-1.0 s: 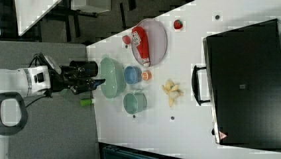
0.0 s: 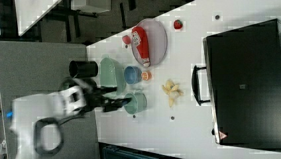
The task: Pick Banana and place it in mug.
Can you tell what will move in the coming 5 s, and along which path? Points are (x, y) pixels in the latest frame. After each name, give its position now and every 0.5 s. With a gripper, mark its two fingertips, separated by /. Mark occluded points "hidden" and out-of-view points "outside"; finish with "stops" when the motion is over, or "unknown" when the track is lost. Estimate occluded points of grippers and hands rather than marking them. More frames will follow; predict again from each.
yellow peeled toy banana: (173, 92) (173, 92) (173, 92) (171, 92) (168, 91) (143, 92) (126, 96) (118, 101) (110, 106) (118, 106) (126, 105)
black robot gripper: (131, 100)/(117, 89) (149, 95)/(137, 93) (168, 91)/(157, 96) (174, 90)/(166, 96) (172, 90)/(167, 93) (146, 91)/(141, 93) (128, 94)/(124, 97) (121, 100)/(117, 101) (113, 105)/(110, 106) (115, 102)/(111, 103) (117, 98)/(111, 100)

